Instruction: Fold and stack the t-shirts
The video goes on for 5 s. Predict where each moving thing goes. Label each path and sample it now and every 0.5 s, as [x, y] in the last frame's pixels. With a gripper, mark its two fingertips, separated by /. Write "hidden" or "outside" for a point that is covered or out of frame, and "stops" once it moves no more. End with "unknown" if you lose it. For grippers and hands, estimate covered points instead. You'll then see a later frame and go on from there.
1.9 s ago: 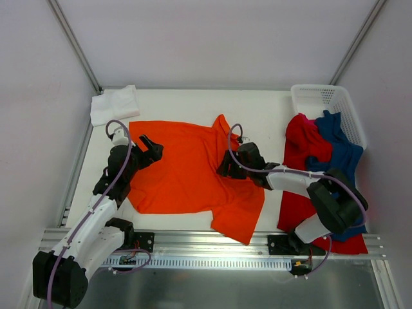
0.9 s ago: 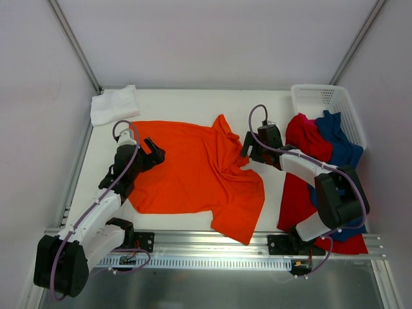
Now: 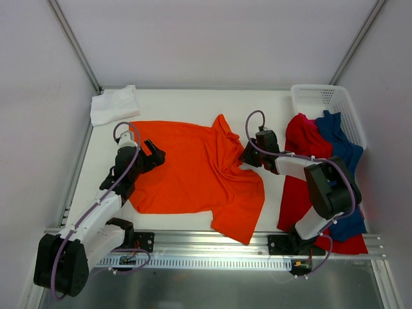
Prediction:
robot's right gripper: [239, 158]/[244, 160] [242, 154]/[242, 154] [244, 140]/[244, 140] [263, 139]/[272, 141] [260, 134]/[281, 139] [236, 111]/[254, 115] [235, 122]/[251, 126] [243, 125]/[244, 126] [242, 119]/[242, 119] [240, 118]/[241, 118] [231, 101]/[248, 106]

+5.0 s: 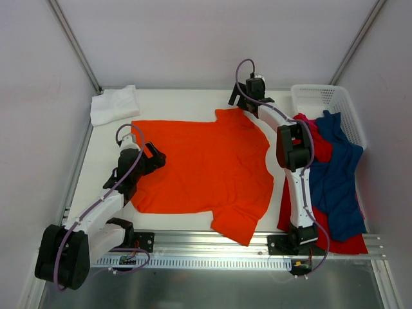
orange t-shirt: [203, 170] [203, 170] [203, 170] [203, 170] [203, 169] [206, 164] [209, 160] stops
robot's left gripper: [147, 162]/[164, 155] [146, 162]/[164, 155] [146, 162]/[163, 154] [145, 163]/[163, 155] [145, 166]/[162, 158] [144, 168]/[162, 159] [144, 167]/[161, 159] [150, 175]/[165, 167] [156, 185]/[174, 181] [141, 188]/[162, 184] [138, 193]/[160, 188]
robot's right gripper: [231, 101]/[247, 107] [240, 111]/[255, 115] [239, 129]/[239, 129] [240, 113]/[240, 113] [238, 118]/[238, 118] [238, 102]/[241, 105] [230, 91]/[240, 100] [241, 96]/[256, 101] [262, 166]/[279, 172] [264, 175]/[282, 182] [267, 177]/[285, 184]

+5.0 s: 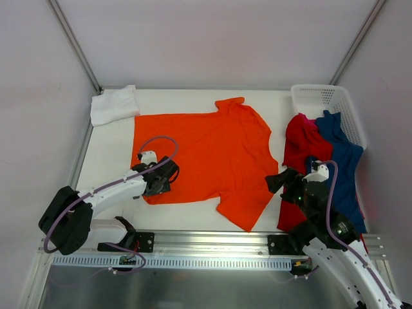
orange t-shirt: [209, 160] [209, 160] [209, 160] [209, 160] [209, 160] [209, 160] [209, 160] [209, 160] [208, 158] [206, 152] [207, 145]
robot's left gripper: [138, 193]/[160, 188] [138, 194]/[157, 189] [146, 192]/[153, 190] [149, 191]/[150, 190] [149, 190]/[150, 189] [149, 190]/[149, 190] [149, 190]/[150, 190] [150, 187]/[150, 187] [147, 183]/[148, 183] [136, 177]/[137, 176] [129, 172]/[129, 171]
robot's right gripper: [267, 177]/[285, 184] [270, 180]/[287, 187] [269, 180]/[287, 188] [268, 202]/[268, 202] [255, 204]/[274, 213] [239, 209]/[259, 216] [245, 214]/[246, 214] [254, 215]/[254, 215] [255, 202]/[255, 202] [258, 177]/[258, 177] [264, 159]/[264, 159]

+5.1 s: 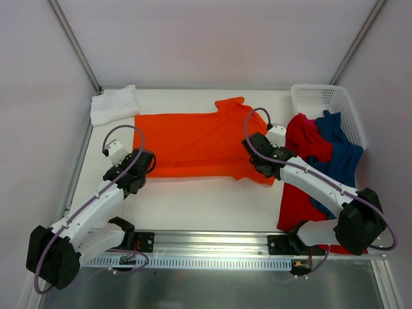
robot's left gripper: [129, 171]/[130, 170] [132, 158]/[133, 158] [133, 156]/[133, 155] [125, 162]/[140, 148] [121, 149]/[138, 133] [120, 167]/[137, 152] [120, 173]/[139, 159] [121, 175]/[140, 161] stops
robot's right gripper: [264, 158]/[264, 158] [261, 147]/[261, 147] [254, 137]/[254, 137] [245, 134]/[264, 139] [246, 130]/[267, 137] [227, 148]/[245, 154] [223, 151]/[238, 156] [228, 151]/[243, 157] [228, 154]/[243, 159] [230, 157]/[239, 161] [233, 157]/[235, 158]

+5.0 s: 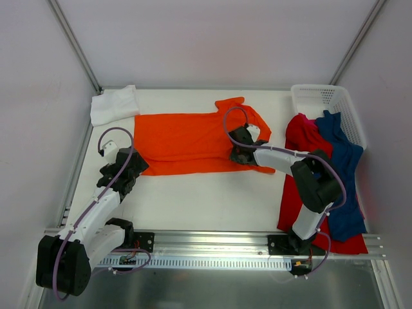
robot's left gripper: [122, 176]/[140, 163] [122, 176]/[140, 162] [122, 176]/[140, 162] [122, 176]/[140, 163] [126, 171]/[145, 158] [134, 162]/[152, 151] [139, 161]/[158, 150] [138, 161]/[157, 150] [113, 132]/[130, 121] [125, 116]/[136, 105] [127, 113]/[139, 101]
robot's right gripper: [233, 157]/[236, 158] [231, 148]/[234, 149] [227, 142]/[227, 142] [219, 122]/[238, 126] [242, 89]/[260, 97] [245, 99]/[259, 108] [238, 94]/[251, 105] [230, 104]/[230, 105] [230, 106]/[230, 106] [236, 113]/[236, 113] [242, 116]/[242, 116]

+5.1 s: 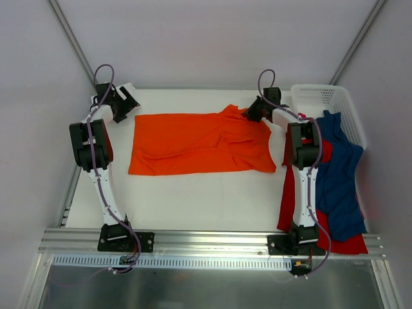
robot's left gripper: [127, 116]/[139, 104] [127, 123]/[140, 112] [136, 118]/[147, 109] [132, 121]/[146, 111] [138, 119]/[151, 111] [144, 117]/[150, 113] [150, 116]/[150, 116] [147, 116]/[148, 115] [143, 110]/[143, 110] [142, 119]/[143, 118] [138, 125]/[139, 124]
robot's right gripper: [242, 116]/[242, 116] [243, 116]/[243, 116] [243, 116]/[243, 116] [244, 116]/[244, 116] [246, 117]/[246, 117] [248, 117]/[248, 117] [248, 117]/[248, 117] [249, 115]/[249, 115] [253, 109]/[253, 109] [256, 118]/[256, 118] [258, 130]/[258, 130]

